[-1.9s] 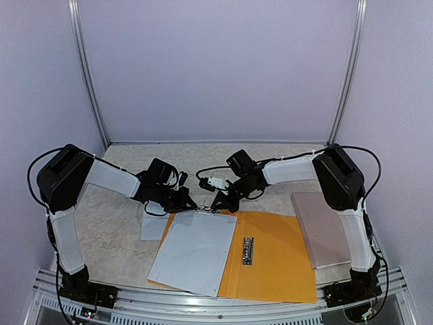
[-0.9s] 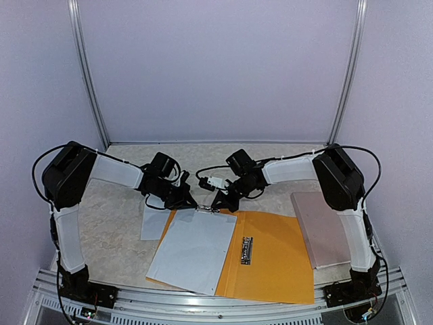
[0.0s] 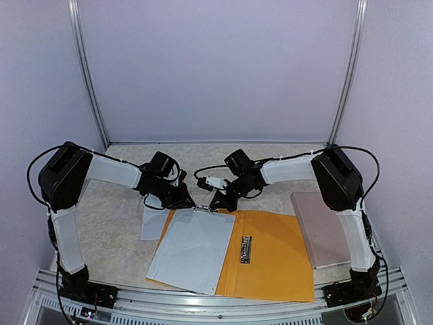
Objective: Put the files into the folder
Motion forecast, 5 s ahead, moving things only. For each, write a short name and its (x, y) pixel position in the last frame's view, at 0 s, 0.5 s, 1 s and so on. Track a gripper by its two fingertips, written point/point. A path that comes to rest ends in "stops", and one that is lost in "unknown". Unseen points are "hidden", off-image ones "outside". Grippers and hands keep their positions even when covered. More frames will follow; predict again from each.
orange folder: (232, 251) (234, 253) (239, 258) (239, 254) (238, 261) (242, 259) stops
large white paper sheet: (193, 249) (195, 251) (199, 256) (199, 251) (198, 260) (202, 255) stops
small white paper sheet: (163, 215) (163, 215) (163, 215) (163, 215) (165, 214) (173, 209) (170, 212) stops
robot's left gripper: (190, 206)/(193, 205) (181, 201)/(191, 198) (160, 210)/(178, 205) (158, 227)/(178, 221) (166, 232)/(184, 227) (176, 226)/(193, 224) (169, 231)/(191, 229) (155, 244)/(179, 240) (170, 242)/(186, 235) (171, 240)/(185, 233) (161, 237)/(181, 229)
robot's right gripper: (213, 211)/(213, 210) (213, 210)/(213, 209) (213, 212)/(218, 198) (217, 200)/(227, 186) (211, 212)/(219, 197) (211, 216)/(215, 199) (222, 222)/(228, 208) (231, 230)/(240, 216) (231, 229)/(240, 216) (231, 227)/(241, 214) (248, 218)/(262, 206)

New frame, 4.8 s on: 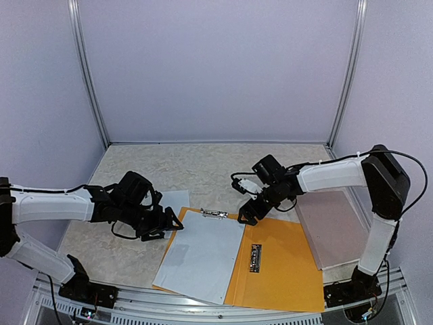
orange folder: (242, 259) (242, 259) (240, 262) (239, 263) (239, 263) (239, 263) (240, 264) (240, 267) (236, 265) (228, 249) (226, 245)
large white paper sheet: (202, 255) (202, 255) (200, 258) (200, 261) (200, 261) (200, 261) (200, 261) (200, 264) (196, 261) (190, 243) (190, 239)
robot's left gripper: (164, 236)/(182, 227) (160, 247)/(182, 241) (165, 246)/(187, 241) (166, 246)/(188, 240) (152, 249)/(175, 243) (149, 251)/(172, 245) (159, 252)/(181, 247) (166, 250)/(189, 245) (160, 249)/(183, 244) (144, 238)/(164, 229) (151, 217)/(169, 210)
robot's right gripper: (240, 221)/(253, 208) (259, 223)/(271, 213) (259, 224)/(265, 220) (258, 222)/(259, 221) (248, 217)/(248, 217) (237, 213)/(241, 211) (234, 222)/(236, 220) (237, 224)/(237, 224) (234, 219)/(234, 219) (226, 198)/(226, 198) (229, 197)/(229, 197)

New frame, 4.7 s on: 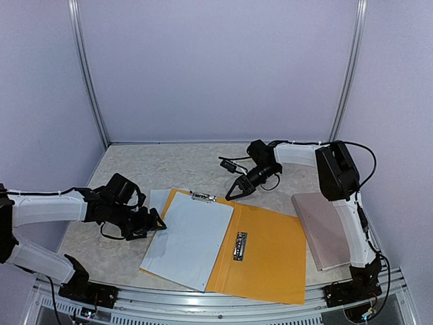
orange folder: (226, 245) (226, 245) (227, 244) (222, 239) (199, 227) (192, 220) (202, 223) (212, 229) (220, 237) stops
large white paper sheet: (189, 239) (190, 238) (191, 237) (185, 231) (166, 214) (163, 204) (177, 209) (196, 224) (216, 238) stops
robot's left gripper: (146, 234)/(165, 226) (157, 211)/(174, 205) (172, 214)/(179, 210) (175, 199)/(175, 199) (161, 176)/(161, 176) (166, 163)/(167, 163) (188, 166)/(195, 165) (221, 179)/(234, 178) (217, 208)/(237, 212) (180, 223)/(203, 224) (174, 237)/(197, 236)
robot's right gripper: (228, 198)/(228, 198) (229, 197)/(229, 196) (230, 197)/(230, 196) (229, 196)/(230, 195) (228, 177)/(234, 174) (240, 186)/(251, 184) (247, 194)/(259, 192) (257, 182)/(270, 181) (270, 173)/(284, 171) (249, 216)/(264, 208) (252, 230)/(269, 223)

